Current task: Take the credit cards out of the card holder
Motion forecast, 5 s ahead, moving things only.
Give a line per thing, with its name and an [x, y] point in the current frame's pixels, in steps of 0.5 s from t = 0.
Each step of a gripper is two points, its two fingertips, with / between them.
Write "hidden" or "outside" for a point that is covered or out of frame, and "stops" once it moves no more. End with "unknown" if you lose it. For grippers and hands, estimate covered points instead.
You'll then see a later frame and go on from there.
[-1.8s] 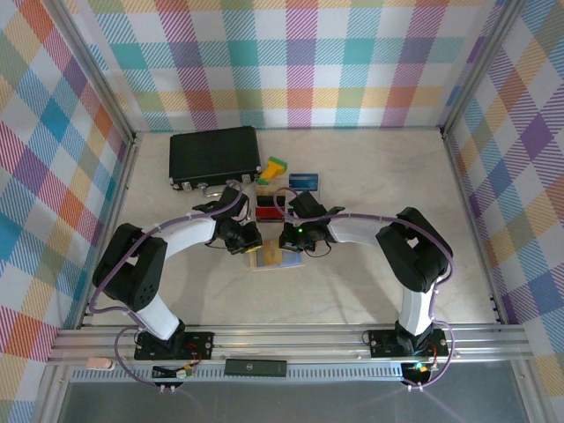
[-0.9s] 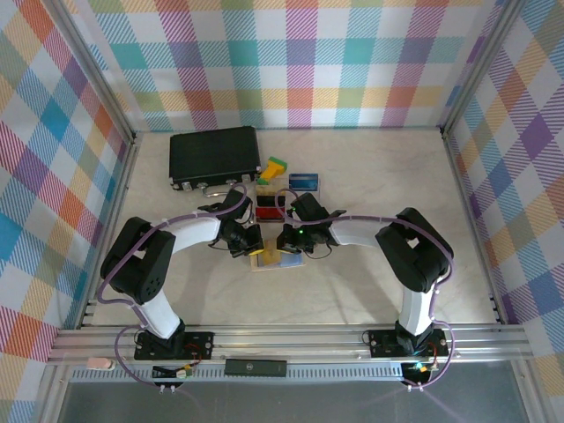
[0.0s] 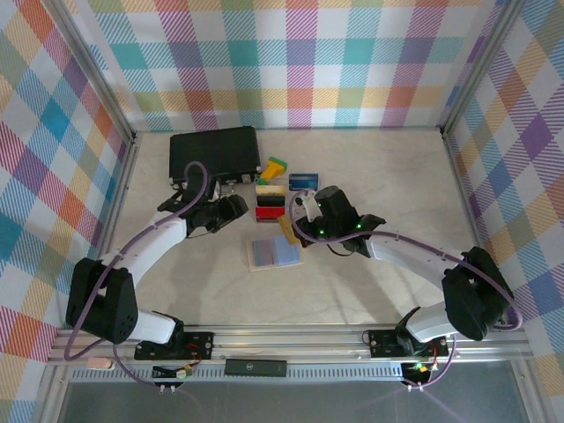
gold credit card: [287, 229] [277, 209] [269, 195] [268, 188] stops
robot's left gripper: [227, 220]/[243, 209] [196, 220]/[222, 204] [185, 218]/[212, 202] [184, 217]/[211, 201] [184, 218]/[210, 201] [183, 219]/[210, 203] [183, 219]/[210, 203] [185, 226]/[211, 210] [185, 242]/[210, 223] stops
robot's right gripper: [293, 228]/[293, 228] [281, 208]/[282, 208] [272, 194]/[272, 194] [271, 184]/[271, 184] [272, 186]/[272, 185] [273, 189]/[273, 187] [269, 187]/[271, 179] [269, 208]/[280, 195] [265, 244]/[286, 237] [260, 244]/[283, 242] [256, 249]/[279, 245]

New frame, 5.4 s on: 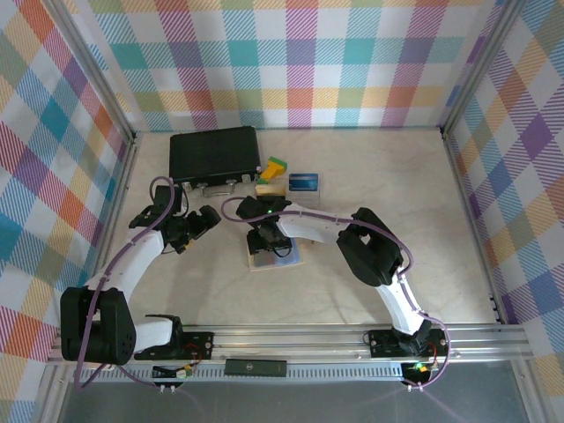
robot's left gripper: [191, 240]/[214, 221] [199, 236]/[215, 222] [235, 236]/[241, 232] [256, 247]/[257, 246] [256, 249]/[256, 248] [255, 248]/[259, 245] [251, 245]/[257, 241] [251, 244]/[253, 243] [250, 250]/[251, 249] stops
robot's right gripper: [259, 248]/[280, 244] [267, 247]/[281, 245] [270, 246]/[280, 245] [271, 246]/[280, 245] [279, 247]/[289, 246] [307, 237]/[319, 238] [287, 235]/[298, 236] [271, 244]/[276, 245] [268, 247]/[271, 247] stops

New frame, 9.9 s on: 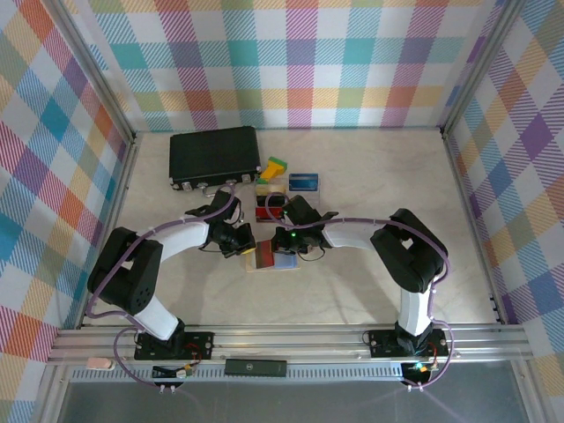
red credit card: [264, 254] [264, 254] [266, 254] [268, 254] [270, 255] [270, 254] [269, 254] [275, 246] [279, 227] [273, 214] [270, 204]
robot's left gripper: [253, 248]/[254, 248] [253, 251]/[254, 251] [253, 250]/[253, 250] [253, 250]/[253, 250] [255, 247]/[255, 247] [260, 251]/[260, 251] [260, 251]/[260, 251] [256, 250]/[259, 249] [244, 224]/[259, 215] [200, 226]/[225, 210] [177, 228]/[201, 207]
robot's right gripper: [273, 250]/[273, 250] [272, 250]/[272, 250] [274, 250]/[274, 250] [279, 251]/[279, 251] [280, 251]/[280, 251] [277, 251]/[278, 251] [274, 249]/[276, 250] [283, 239]/[283, 239] [286, 227]/[286, 227] [274, 206]/[274, 205] [268, 199]/[268, 198]

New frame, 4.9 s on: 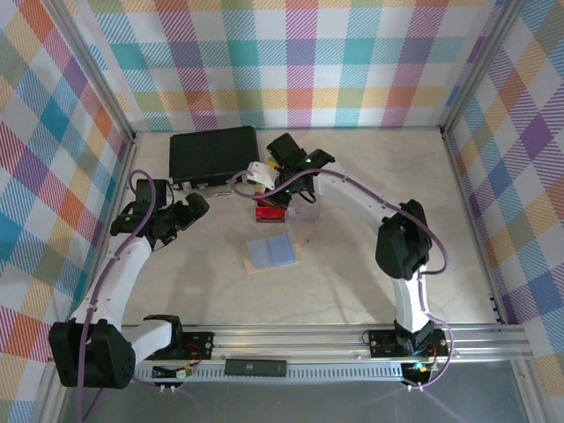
robot's left gripper: [177, 228]/[202, 208] [178, 228]/[202, 208] [180, 229]/[204, 209] [181, 230]/[205, 210] [181, 230]/[205, 210] [184, 224]/[211, 208] [170, 199]/[200, 184] [147, 213]/[178, 198] [165, 212]/[197, 206] [177, 212]/[207, 210] [181, 208]/[210, 206]
robot's right gripper: [268, 197]/[268, 197] [270, 204]/[270, 203] [272, 206]/[272, 206] [272, 207]/[272, 207] [269, 209]/[270, 202] [283, 189]/[300, 172] [362, 186]/[398, 185] [396, 211]/[428, 221] [379, 206]/[410, 209] [369, 204]/[400, 202] [373, 204]/[403, 204]

